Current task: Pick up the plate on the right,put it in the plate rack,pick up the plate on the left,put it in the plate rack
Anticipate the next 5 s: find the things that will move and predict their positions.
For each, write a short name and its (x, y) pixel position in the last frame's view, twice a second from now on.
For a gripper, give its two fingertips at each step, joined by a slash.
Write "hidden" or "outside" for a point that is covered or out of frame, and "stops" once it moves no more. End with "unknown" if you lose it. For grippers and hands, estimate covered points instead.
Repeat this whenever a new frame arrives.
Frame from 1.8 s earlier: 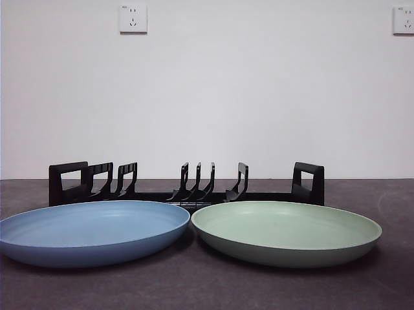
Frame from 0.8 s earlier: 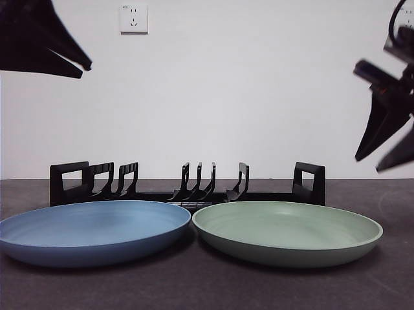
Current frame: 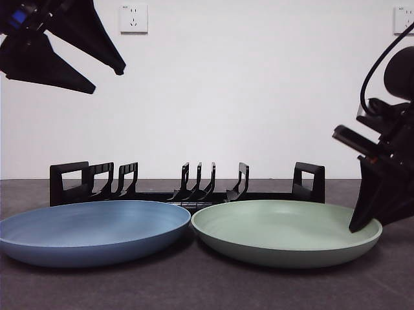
green plate: (287, 232) (295, 193) (297, 150) (291, 122) (289, 121) (264, 125) (195, 75) (134, 83) (115, 131) (116, 146) (117, 146)
left gripper: (123, 71)/(94, 90) (170, 46)/(153, 59) (214, 63)/(203, 81) (245, 121)/(235, 148) (256, 125)/(251, 144) (252, 122)/(247, 141) (210, 47)/(206, 57) (145, 44)/(138, 47) (128, 91)/(120, 92) (123, 38)/(101, 50) outside
right gripper: (351, 231)/(363, 234) (360, 187)/(370, 190) (363, 143)/(373, 148) (361, 117)/(371, 125) (362, 114)/(374, 123) (339, 81)/(364, 103) (352, 29)/(385, 48) (357, 20)/(390, 37) (356, 21)/(389, 39) (276, 64)/(304, 89) (201, 172)/(227, 188)

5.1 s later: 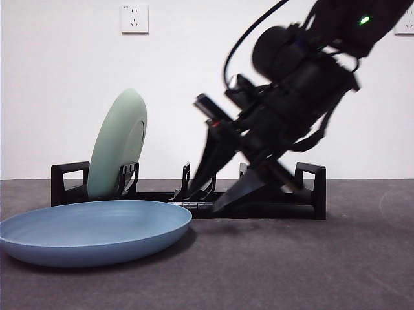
blue plate: (94, 233) (94, 233) (107, 234) (184, 112) (202, 81) (216, 67) (240, 72) (242, 65) (237, 108) (234, 135) (240, 150)
left gripper: outside outside outside outside (214, 82)/(206, 103) (227, 73)/(220, 93) (251, 53)/(246, 70) (257, 19)/(250, 22) (250, 67)/(241, 70) (250, 97)/(237, 104) (261, 96)/(235, 116)
right gripper: (187, 198)/(213, 211) (176, 220)/(195, 231) (200, 230)/(208, 231) (262, 117)/(271, 119) (286, 91)/(295, 95) (300, 67)/(311, 73) (315, 32)/(339, 54) outside outside outside outside

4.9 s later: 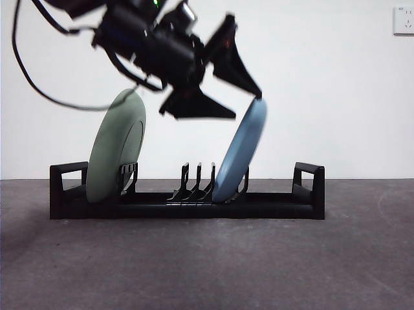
left gripper: (261, 96)/(235, 116) outside (38, 6)/(34, 12) outside (3, 5)/(1, 14) outside outside outside outside outside outside

